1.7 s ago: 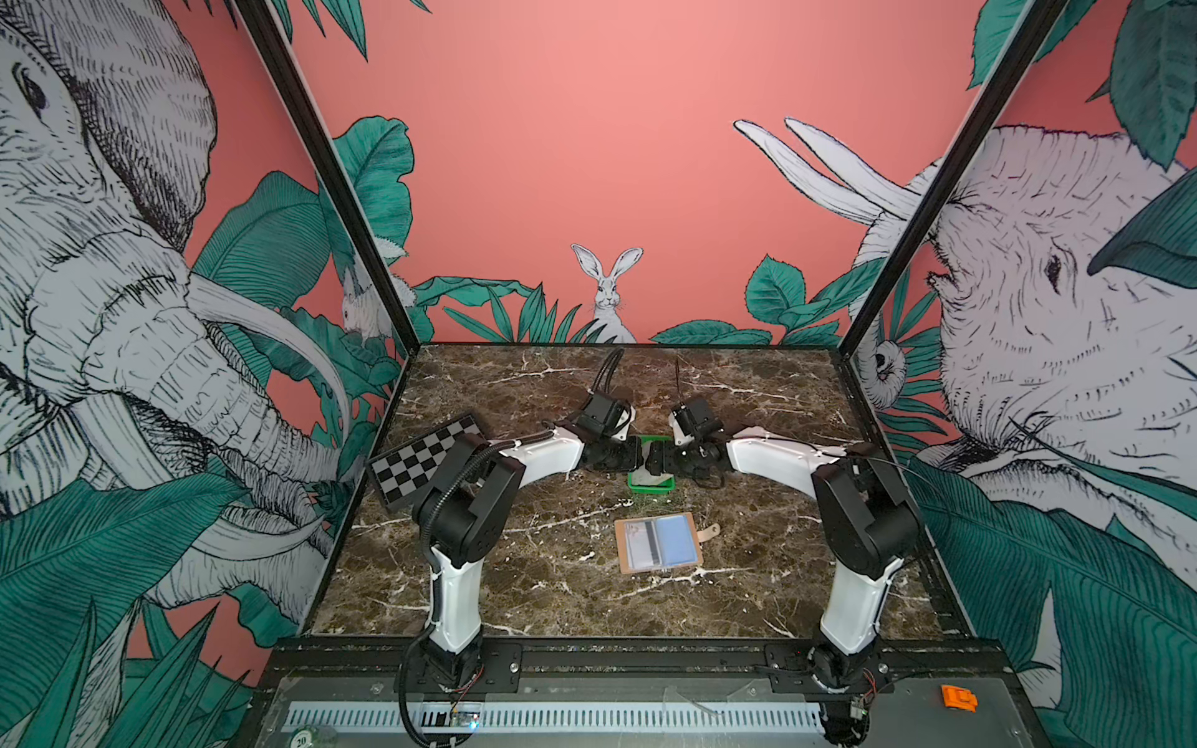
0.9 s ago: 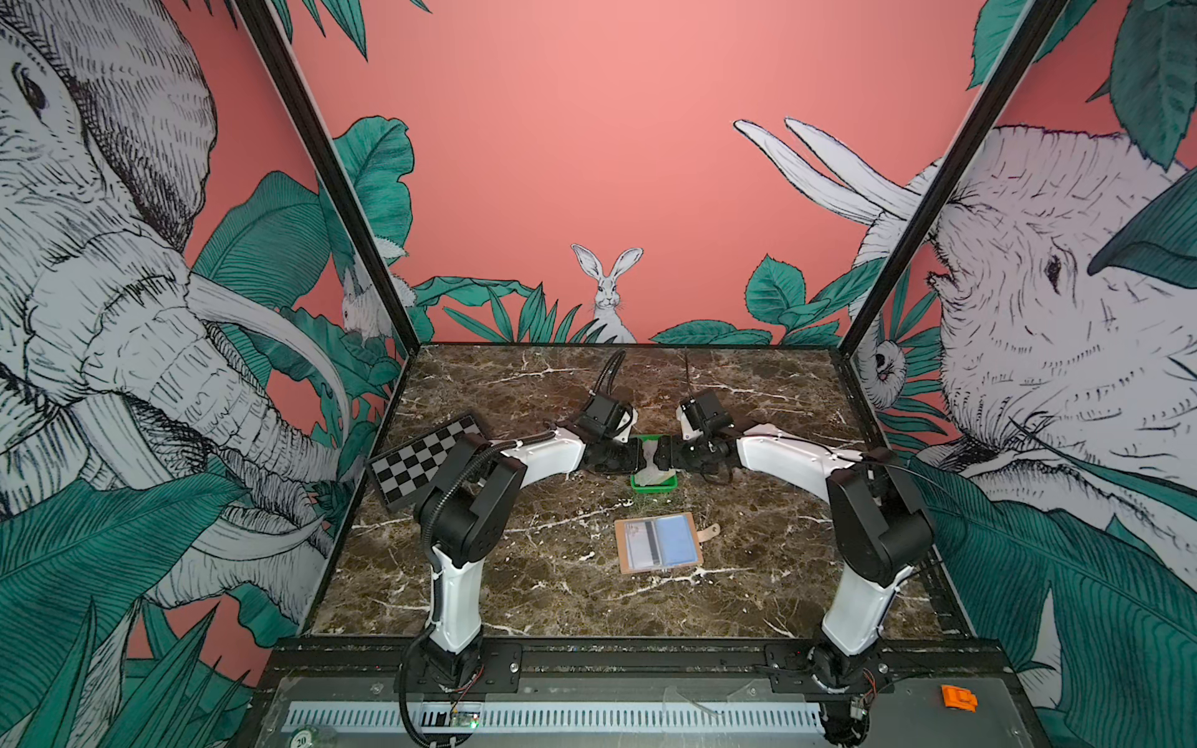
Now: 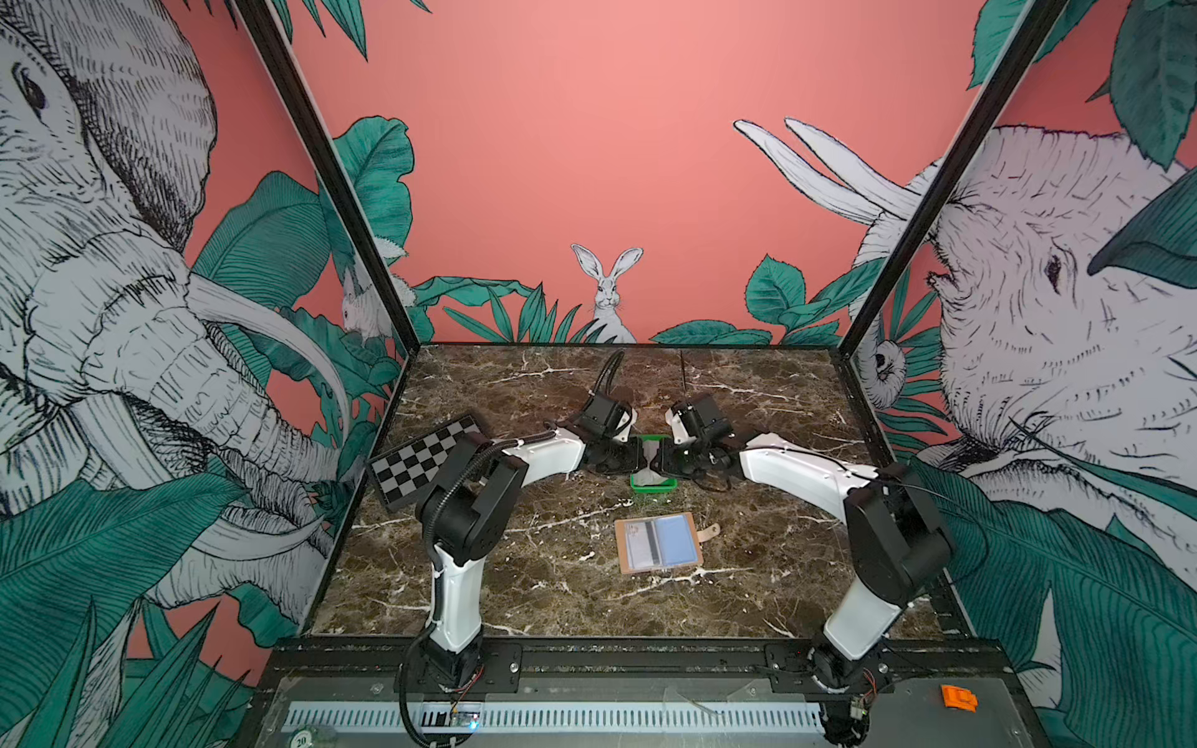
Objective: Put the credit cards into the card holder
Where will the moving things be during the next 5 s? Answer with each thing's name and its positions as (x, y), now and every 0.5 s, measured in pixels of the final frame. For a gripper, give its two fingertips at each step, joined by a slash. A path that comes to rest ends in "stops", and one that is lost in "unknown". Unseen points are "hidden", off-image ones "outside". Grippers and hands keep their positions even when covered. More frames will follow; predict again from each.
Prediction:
white patterned credit card: (653, 462) (652, 462) (651, 462) (651, 462) (651, 462) (651, 462) (658, 464) (670, 479) stops
robot's left gripper: (643, 465)/(647, 465) (644, 465)/(648, 464) (644, 464)/(648, 464) (644, 464)/(648, 464) (640, 460)/(645, 459) (631, 470)/(637, 470) (634, 488)/(641, 487) (657, 495)/(663, 495) stops
robot's right gripper: (650, 466)/(656, 467) (647, 473)/(651, 474) (648, 475)/(651, 476) (647, 480)/(649, 480) (652, 480)/(652, 480) (661, 476)/(662, 477) (676, 481)/(676, 481) (688, 501)/(688, 501) (690, 512)/(690, 512) stops

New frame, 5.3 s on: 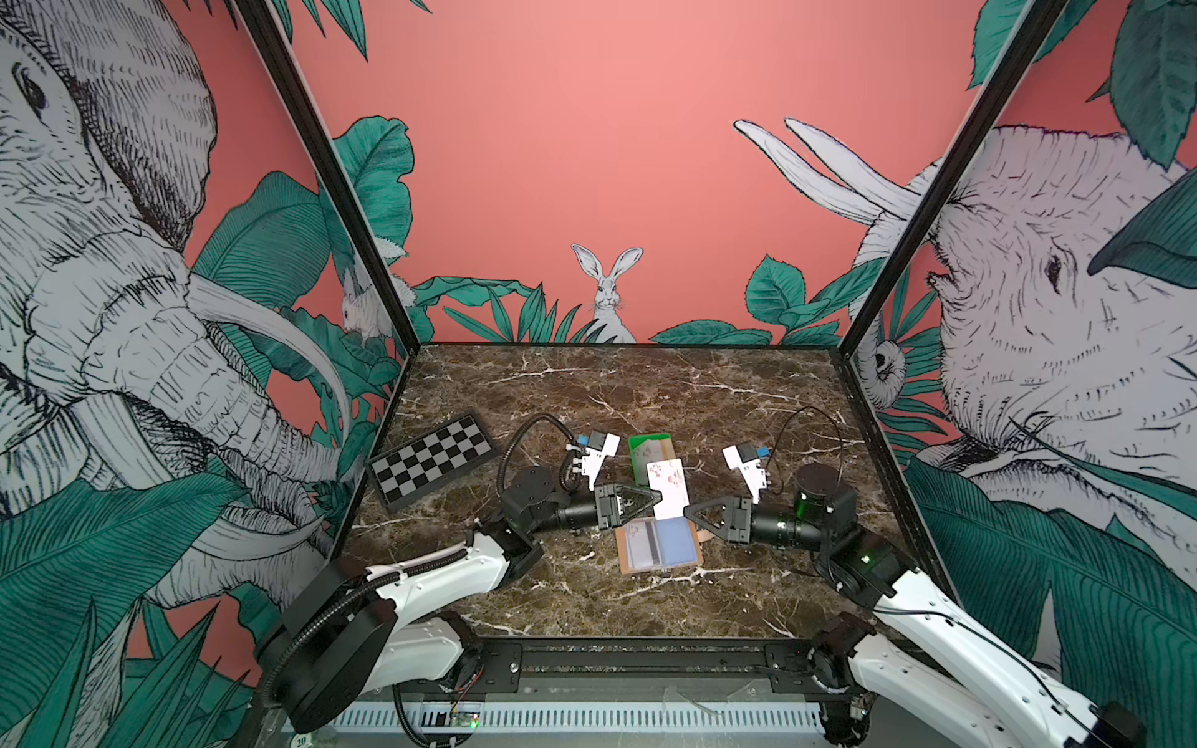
white patterned credit card: (668, 488) (664, 495) (652, 509) (646, 520) (643, 531) (641, 537) stops
robot's left gripper: (661, 498)/(661, 498) (658, 501)/(658, 501) (646, 513)/(646, 513) (643, 533)/(643, 532) (644, 536)/(644, 535) (642, 542)/(642, 542) stops
robot's right gripper: (685, 511)/(685, 511) (698, 516)/(702, 517) (703, 530)/(711, 532) (703, 546)/(709, 546) (702, 550)/(707, 550) stops

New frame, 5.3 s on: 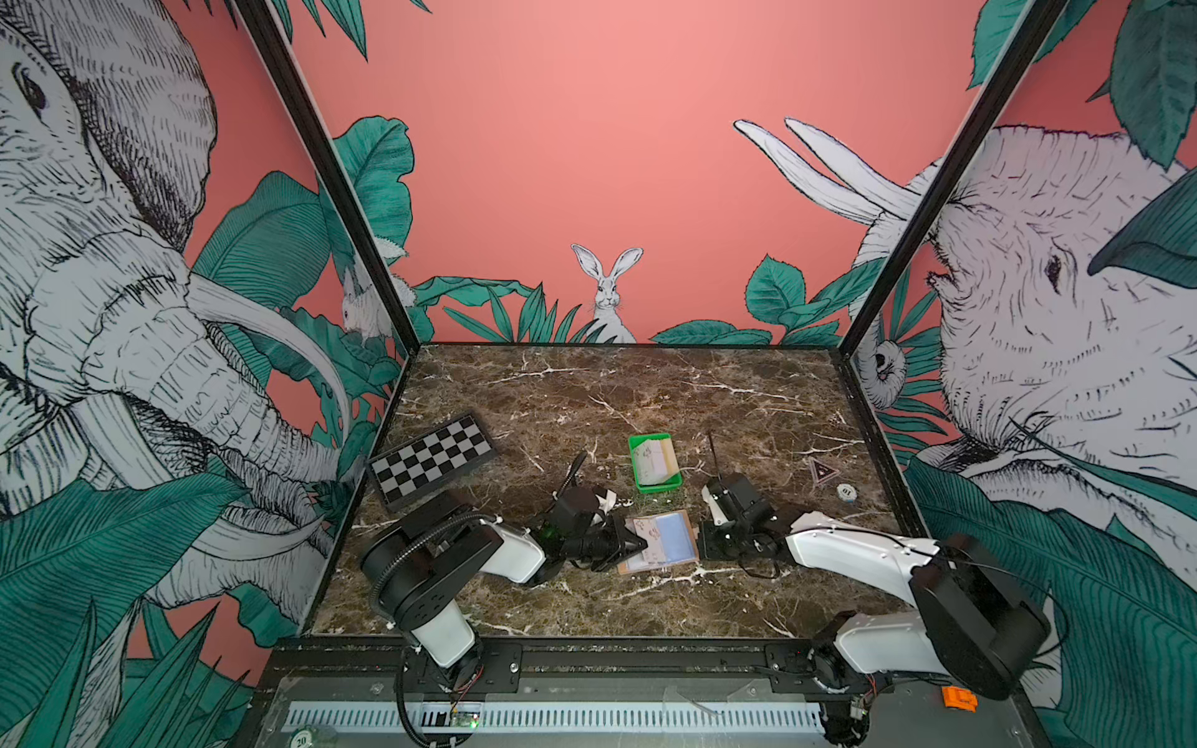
robot's left gripper: (646, 547)/(646, 547) (648, 546)/(648, 545) (641, 551)/(645, 549) (625, 552)/(631, 550) (624, 542)/(630, 541) (622, 542)/(629, 541) (627, 542)/(634, 541) (629, 544)/(638, 543) (635, 543)/(645, 541) stops

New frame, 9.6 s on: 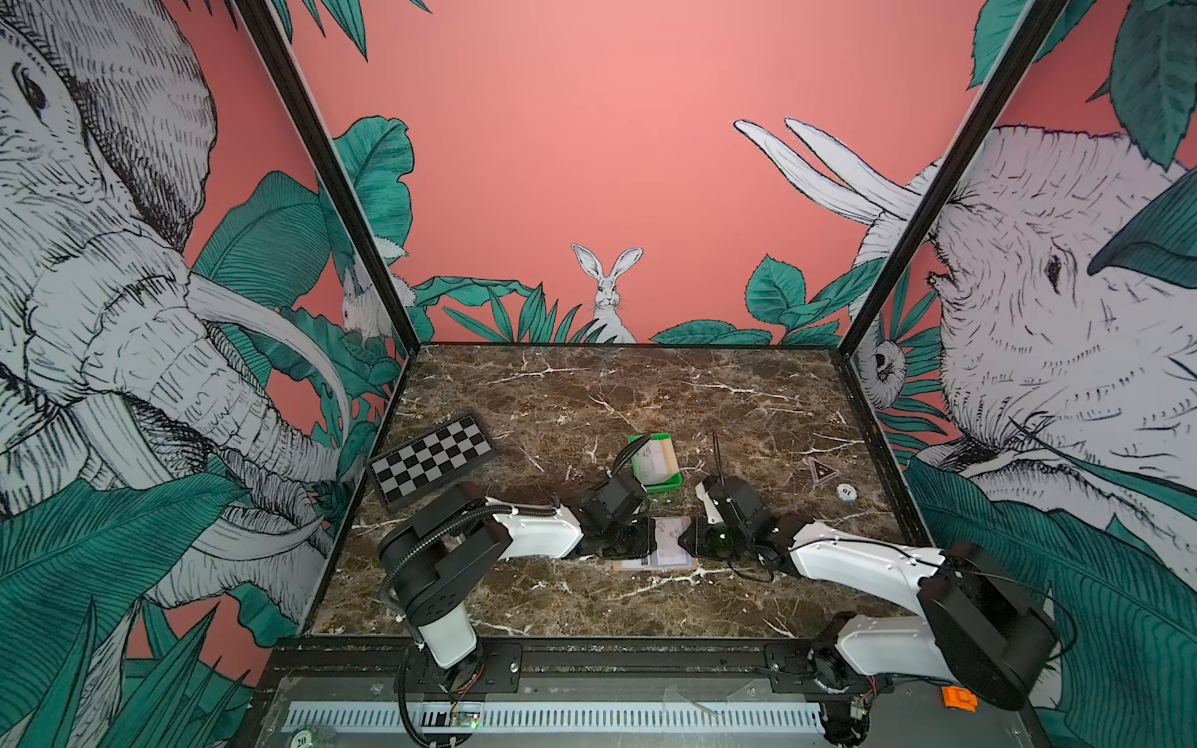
white patterned credit card: (671, 542) (671, 542) (671, 540) (668, 536) (655, 536) (643, 540) (640, 542) hidden hidden hidden hidden
robot's left gripper: (655, 548)/(656, 548) (656, 548)/(656, 548) (659, 547)/(659, 547) (658, 545)/(659, 545) (636, 524)/(639, 524) (626, 528)/(631, 527) (636, 508)/(642, 507) (646, 471)/(651, 470) (642, 459)/(646, 458) stops
robot's right gripper: (678, 543)/(684, 544) (678, 543)/(683, 544) (674, 539)/(680, 540) (666, 538)/(673, 539) (648, 534)/(657, 534) (640, 535)/(649, 535) (652, 528)/(665, 528) (661, 480)/(681, 482) (654, 462)/(685, 463) stops

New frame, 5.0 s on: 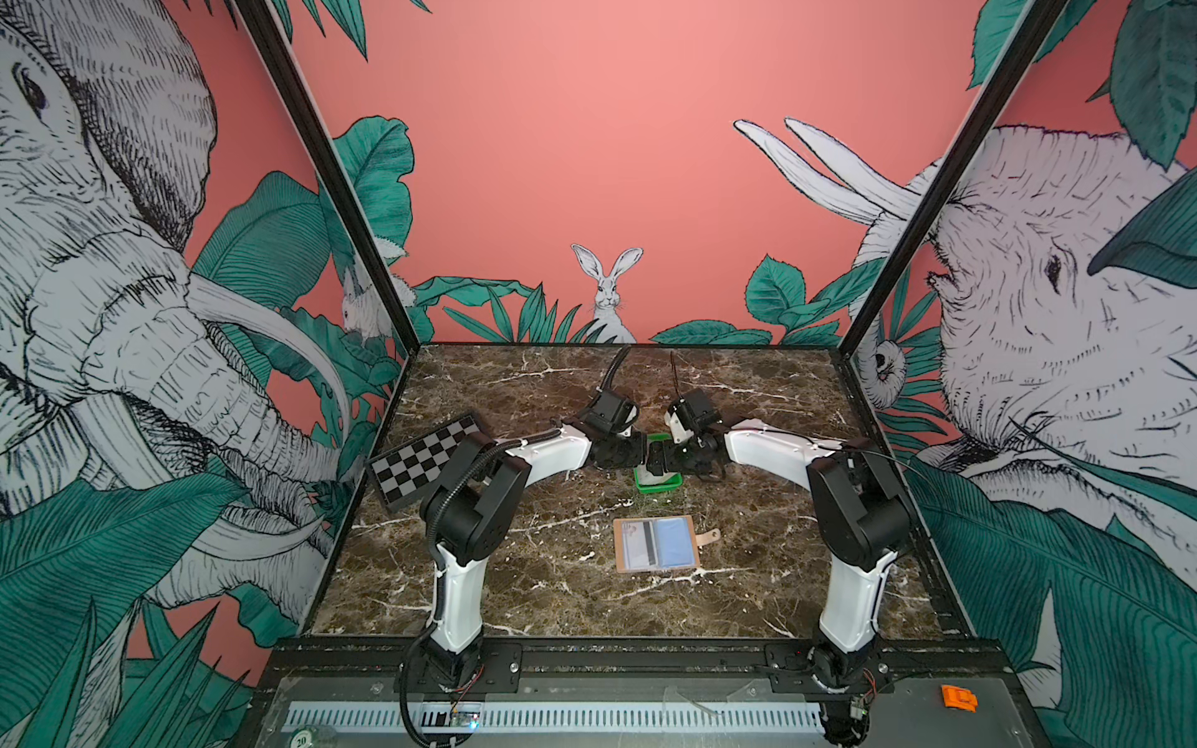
robot's right gripper: (648, 467)/(680, 467) (651, 464)/(682, 465) (656, 463)/(687, 464) (659, 467)/(690, 468) (667, 464)/(691, 465) (667, 463)/(673, 464) (664, 468)/(668, 469) (661, 469)/(664, 470) (661, 472)/(661, 472) (652, 469)/(653, 469) (648, 472)/(648, 472)

